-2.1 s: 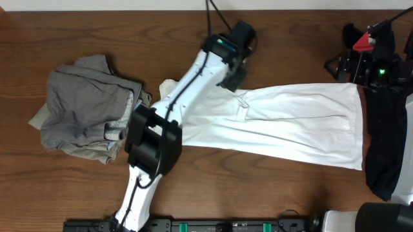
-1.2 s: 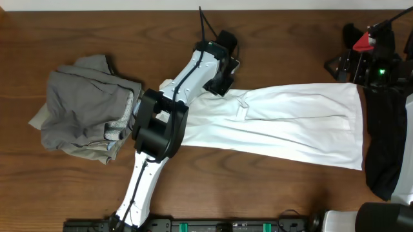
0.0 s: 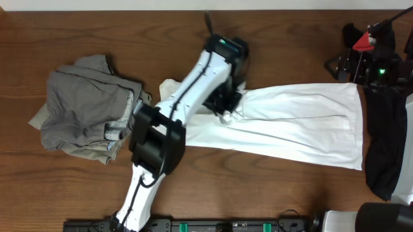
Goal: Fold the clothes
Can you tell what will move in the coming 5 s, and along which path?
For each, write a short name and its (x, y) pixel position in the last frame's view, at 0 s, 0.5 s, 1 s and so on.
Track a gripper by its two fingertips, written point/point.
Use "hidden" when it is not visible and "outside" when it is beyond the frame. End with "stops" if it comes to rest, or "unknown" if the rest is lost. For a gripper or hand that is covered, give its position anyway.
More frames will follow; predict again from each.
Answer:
robot's left gripper: (223, 118)/(223, 118) (217, 121)/(225, 126) (211, 107)/(227, 116) (225, 112)/(241, 121) (229, 126)/(230, 126) (226, 111)/(227, 111) (225, 107)/(226, 107) (220, 103)/(220, 103) (212, 103)/(212, 103) (207, 109)/(208, 109) (201, 109)/(202, 109)
robot's right gripper: (325, 64)/(351, 70) (325, 64)/(353, 71) (325, 71)/(352, 80) (326, 75)/(348, 86) (331, 75)/(353, 86) (335, 79)/(356, 89) (339, 73)/(360, 83) (345, 83)/(345, 83) (360, 80)/(360, 80) (368, 108)/(368, 108) (381, 122)/(381, 122)

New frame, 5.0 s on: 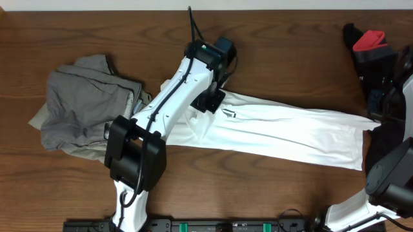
robot's left gripper: (201, 109)/(202, 109) (193, 109)/(203, 115) (180, 104)/(193, 111) (143, 105)/(158, 106) (130, 102)/(155, 102) (174, 125)/(192, 123) (193, 130)/(206, 130) (191, 131)/(202, 131) (196, 131)/(198, 131) (190, 124)/(191, 124) (163, 120)/(177, 119)
robot's right gripper: (381, 122)/(381, 122) (378, 123)/(391, 126) (342, 100)/(362, 110) (333, 87)/(350, 94) (348, 105)/(382, 112) (348, 99)/(376, 111) (346, 101)/(372, 113) (346, 101)/(372, 113) (346, 101)/(372, 113) (346, 101)/(372, 113) (348, 102)/(376, 115)

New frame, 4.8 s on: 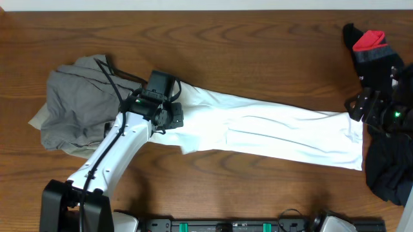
robot's left gripper: (171, 119)/(174, 118) (162, 115)/(179, 114) (171, 104)/(184, 106) (174, 103)/(180, 104) (168, 99)/(179, 100) (177, 96)/(177, 96) (176, 75)/(176, 75) (161, 69)/(178, 72) (150, 79)/(175, 83) (142, 90)/(169, 92) (141, 94)/(168, 96)
robot's right gripper: (347, 102)/(373, 114) (345, 107)/(374, 121) (335, 116)/(361, 129) (336, 116)/(361, 129) (336, 116)/(360, 128) (336, 116)/(360, 128) (336, 115)/(361, 128) (336, 114)/(361, 127) (342, 114)/(370, 130) (337, 129)/(358, 144) (338, 132)/(354, 146)

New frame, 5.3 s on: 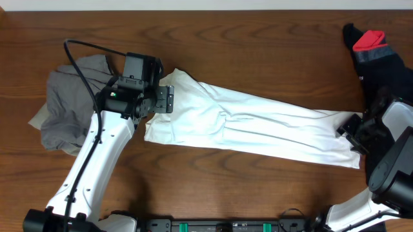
robot's right gripper: (339, 136)/(352, 148) (343, 135)/(351, 144) (350, 124)/(355, 129) (354, 123)/(361, 129) (346, 137)/(356, 146) (351, 135)/(355, 140) (355, 130)/(359, 134) (357, 114)/(357, 114) (354, 125)/(362, 135) (355, 134)/(355, 134) (362, 112)/(362, 112)

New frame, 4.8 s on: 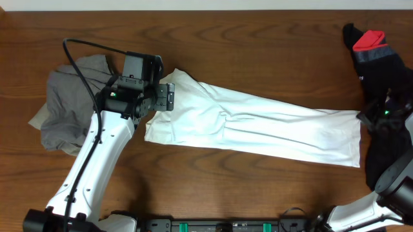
white shirt: (248, 123) (248, 123) (248, 123) (248, 123) (248, 123) (248, 123) (248, 123) (260, 121) (290, 117) (276, 116) (267, 118)
robot's left gripper: (141, 91)/(169, 94) (141, 91)/(169, 93) (141, 91)/(169, 93) (141, 91)/(169, 93) (141, 91)/(169, 93) (141, 91)/(169, 93) (141, 91)/(169, 93) (141, 91)/(169, 93) (140, 89)/(168, 91) (128, 78)/(160, 80) (128, 80)/(160, 83)
robot's right gripper: (359, 116)/(359, 116) (355, 118)/(364, 127) (359, 124)/(376, 139) (350, 129)/(366, 140) (345, 133)/(348, 135) (346, 129)/(364, 139) (351, 130)/(365, 139) (348, 132)/(348, 132) (389, 107)/(389, 107) (335, 90)/(335, 90) (278, 103)/(280, 103)

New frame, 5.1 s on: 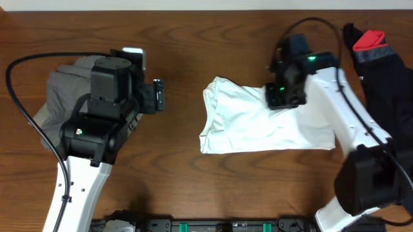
white shirt: (266, 118) (265, 119) (265, 119) (265, 119) (266, 119) (270, 120) (258, 121) (218, 114) (227, 118) (231, 122) (230, 120)
robot's left gripper: (128, 80)/(160, 82) (128, 81)/(160, 83) (129, 85)/(161, 87) (144, 94)/(173, 96) (188, 114)/(212, 111) (213, 123)/(236, 121) (230, 131)/(231, 131) (199, 95)/(200, 95) (238, 116)/(242, 118) (238, 114)/(255, 125) (197, 106)/(219, 111)
robot's right gripper: (265, 105)/(276, 105) (290, 104)/(297, 105) (273, 127)/(273, 127) (270, 126)/(271, 126) (311, 100)/(325, 104) (317, 105)/(332, 110) (317, 109)/(331, 113) stops

